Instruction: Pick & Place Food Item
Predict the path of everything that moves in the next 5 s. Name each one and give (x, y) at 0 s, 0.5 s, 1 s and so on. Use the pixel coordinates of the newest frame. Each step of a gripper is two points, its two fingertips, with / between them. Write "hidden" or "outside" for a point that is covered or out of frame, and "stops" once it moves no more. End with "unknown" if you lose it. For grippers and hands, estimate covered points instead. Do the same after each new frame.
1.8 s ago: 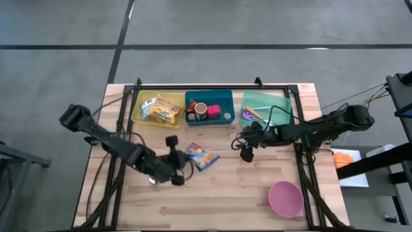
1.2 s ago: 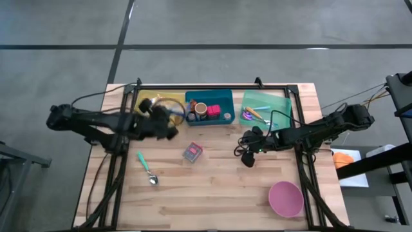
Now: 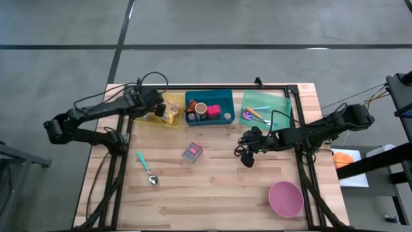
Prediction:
robot's left gripper: (149, 102)/(149, 102) (149, 105)/(151, 106) (151, 108)/(153, 109) (150, 110)/(158, 114) (148, 110)/(158, 116) (144, 147)/(144, 160) (145, 157)/(143, 170) (151, 162)/(146, 174) (149, 164)/(145, 174) (149, 168)/(148, 171) (154, 171)/(154, 172)

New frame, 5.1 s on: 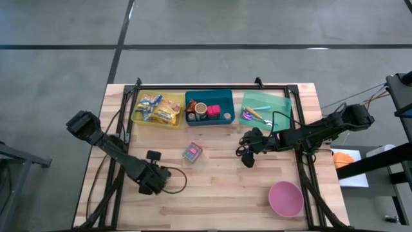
spoon with teal handle: hidden (175, 165) (191, 166) (196, 167) (201, 167) (204, 167) (204, 167) (204, 168) (204, 168) (205, 167) (210, 160)
robot's left gripper: (156, 171)/(156, 172) (175, 163)/(175, 164) (192, 165)/(192, 166) (198, 166)/(198, 167) (201, 167)/(201, 168) (204, 166)/(204, 168) (204, 167)/(204, 168) (204, 167)/(204, 168) (204, 167)/(204, 168) (204, 165)/(205, 171) (204, 161)/(205, 174)
robot's right gripper: (236, 151)/(239, 144) (235, 153)/(238, 146) (220, 165)/(220, 155) (204, 177)/(203, 166) (200, 171)/(200, 160) (199, 170)/(200, 159) (200, 170)/(200, 165) (201, 173)/(201, 165) (201, 169)/(201, 168) (202, 169)/(202, 168) (206, 161)/(206, 160)

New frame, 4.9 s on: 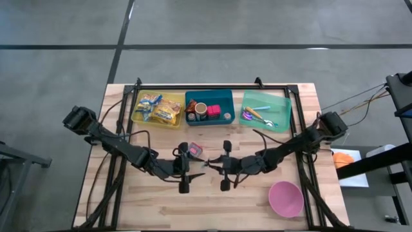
spoon with teal handle: (207, 164) (223, 142) (236, 127) (249, 113) (257, 111) (261, 116) (262, 119) (261, 121) stops
robot's left gripper: (204, 161)/(205, 174) (196, 154)/(199, 166) (196, 140)/(200, 152) (192, 123)/(195, 133) (192, 117)/(195, 128) (191, 113)/(194, 124) (190, 114)/(193, 125) (189, 114)/(193, 125) (189, 115)/(193, 125) (193, 123)/(196, 134) (187, 132)/(192, 141)
robot's right gripper: (205, 164)/(205, 163) (222, 142)/(222, 142) (248, 107)/(248, 107) (260, 97)/(260, 97) (257, 106)/(257, 106) (256, 114)/(256, 114) (256, 118)/(256, 118) (254, 121)/(256, 117) (253, 123)/(257, 116) (253, 117)/(259, 109) (248, 119)/(254, 111)

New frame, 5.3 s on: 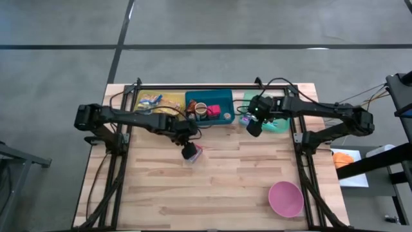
robot's left gripper: (188, 140)/(193, 148) (195, 145)/(200, 152) (196, 142)/(204, 147) (192, 143)/(202, 148) (191, 146)/(201, 152) (187, 148)/(197, 152) (184, 142)/(194, 149) (187, 145)/(197, 153) (188, 147)/(196, 156) stops
robot's right gripper: (250, 123)/(256, 115) (245, 122)/(251, 114) (243, 130)/(247, 121) (242, 132)/(246, 123) (241, 133)/(246, 124) (241, 133)/(245, 124) (240, 136)/(244, 126) stops

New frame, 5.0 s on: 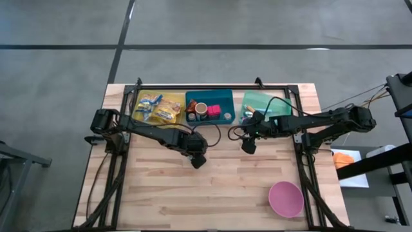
clear container with pink lid: (192, 151) hidden hidden hidden hidden hidden hidden (190, 144) stops
robot's left gripper: (190, 149)/(197, 158) (194, 153)/(196, 155) (195, 156)/(195, 156) (191, 157)/(195, 162) (190, 155)/(199, 166) (192, 160)/(198, 167) (196, 148)/(200, 156) (197, 138)/(199, 147) (195, 138)/(197, 148) (192, 129)/(194, 141) (188, 127)/(190, 142)

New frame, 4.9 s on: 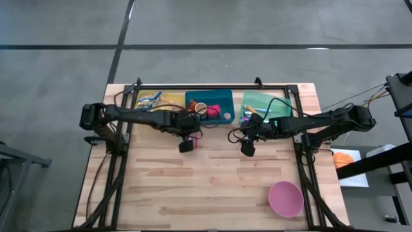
robot's left gripper: (189, 126)/(192, 141) (187, 130)/(189, 145) (186, 132)/(188, 147) (184, 135)/(187, 150) (184, 137)/(187, 151) (186, 140)/(188, 147) (187, 139)/(189, 146) (181, 137)/(186, 144) (181, 135)/(186, 143) (181, 136)/(186, 143) (184, 140)/(188, 146)

